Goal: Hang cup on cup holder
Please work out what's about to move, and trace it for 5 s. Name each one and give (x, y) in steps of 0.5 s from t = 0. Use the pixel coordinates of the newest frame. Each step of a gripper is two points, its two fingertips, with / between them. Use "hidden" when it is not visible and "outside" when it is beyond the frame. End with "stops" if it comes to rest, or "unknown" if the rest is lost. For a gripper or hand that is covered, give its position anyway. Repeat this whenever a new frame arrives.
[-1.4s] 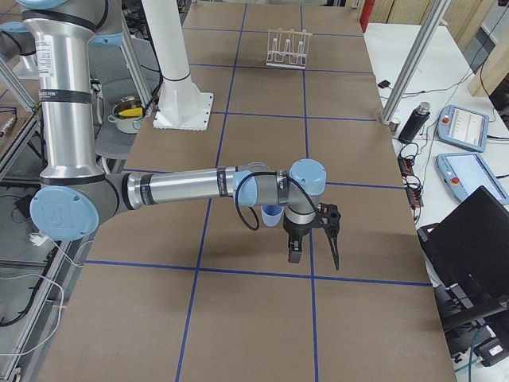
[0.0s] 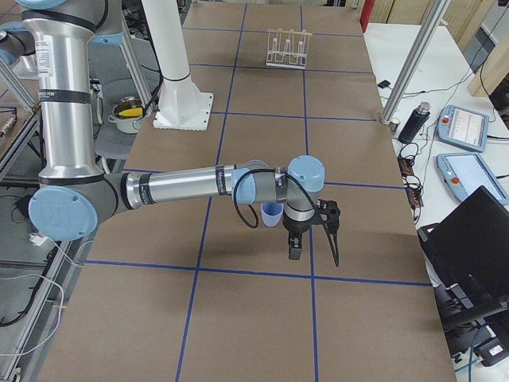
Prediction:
light blue cup: (272, 213) (272, 213) (272, 213) (272, 213) (272, 213) (272, 213) (272, 213) (272, 213) (272, 213) (271, 213) (273, 198)
robot's right gripper: (292, 230)/(292, 257) (293, 229)/(293, 256) (294, 226)/(296, 253) (293, 219)/(295, 245) (292, 198)/(298, 221) (288, 197)/(295, 219) (282, 200)/(290, 221) (274, 204)/(282, 225) (272, 210)/(280, 231) (274, 217)/(277, 225) (276, 204)/(276, 205)

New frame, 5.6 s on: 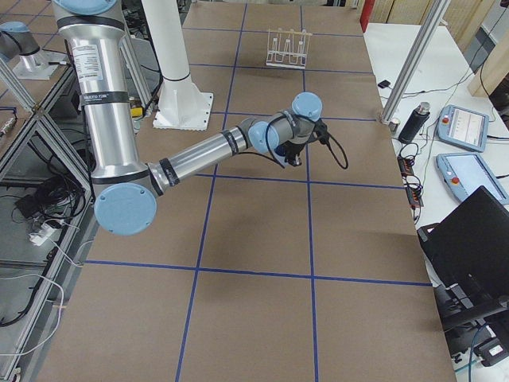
light blue cup: (281, 154) hidden hidden hidden hidden (252, 27) stops
robot's left gripper: outside/(292, 2) (300, 7)/(302, 10) (301, 15)/(305, 8) (291, 19)/(295, 6) (279, 18)/outside (269, 24)/(276, 3) (262, 27)/(269, 7) (258, 30)/(265, 10) (254, 31)/(261, 11) (253, 32)/(260, 12) (253, 31)/(258, 16)
robot's right gripper: (290, 149)/(290, 150) (298, 104)/(298, 105) (290, 81)/(291, 82) (274, 55)/(275, 57) (258, 41)/(258, 42) (255, 34)/(255, 35) (256, 33)/(257, 35) (256, 36)/(256, 37) stops

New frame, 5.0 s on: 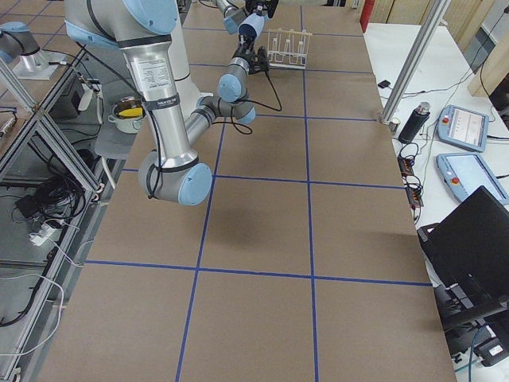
light blue cup: (251, 26) (251, 27) (254, 27) (267, 25) (286, 21) (290, 19) (293, 17) (295, 15) (299, 15) (308, 21) (307, 26)
robot's left gripper: (253, 31)/(258, 16) (252, 31)/(257, 16) (252, 30)/(257, 15) (267, 26)/(271, 11) (288, 22)/(291, 10) (297, 16)/(299, 10) (295, 11)/(295, 11) (294, 5)/(293, 9) (303, 6)/(301, 12) (311, 13)/(310, 20) (313, 18)/(311, 25)
robot's right gripper: (253, 37)/(254, 38) (251, 30)/(255, 43) (257, 31)/(264, 52) (284, 54)/(290, 76) (321, 95)/(328, 118) (346, 128)/(359, 148) (346, 162)/(361, 181) (332, 186)/(346, 207) (325, 193)/(334, 215) (323, 195)/(332, 217) (323, 195)/(331, 218)

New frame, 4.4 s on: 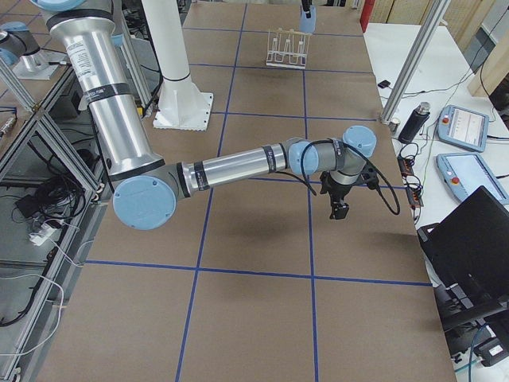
light blue cup: (308, 20) (307, 25) (307, 30) (305, 35) (302, 39) (301, 46) (300, 53) stops
robot's left gripper: (311, 12)/(309, 19) (313, 17)/(311, 24) (311, 22)/(309, 29) (307, 26)/(305, 33) (305, 30)/(302, 37) (304, 33)/(302, 40) (302, 31)/(299, 40) (306, 19)/(302, 29) outside/(308, 2) outside outside
robot's right gripper: (323, 194)/(332, 217) (323, 195)/(331, 218) (323, 195)/(331, 218) (323, 195)/(331, 218) (323, 195)/(331, 218) (322, 195)/(331, 218) (322, 195)/(330, 218) (325, 204)/(336, 225) (323, 212)/(334, 234) (310, 231)/(316, 256) (293, 249)/(295, 277)

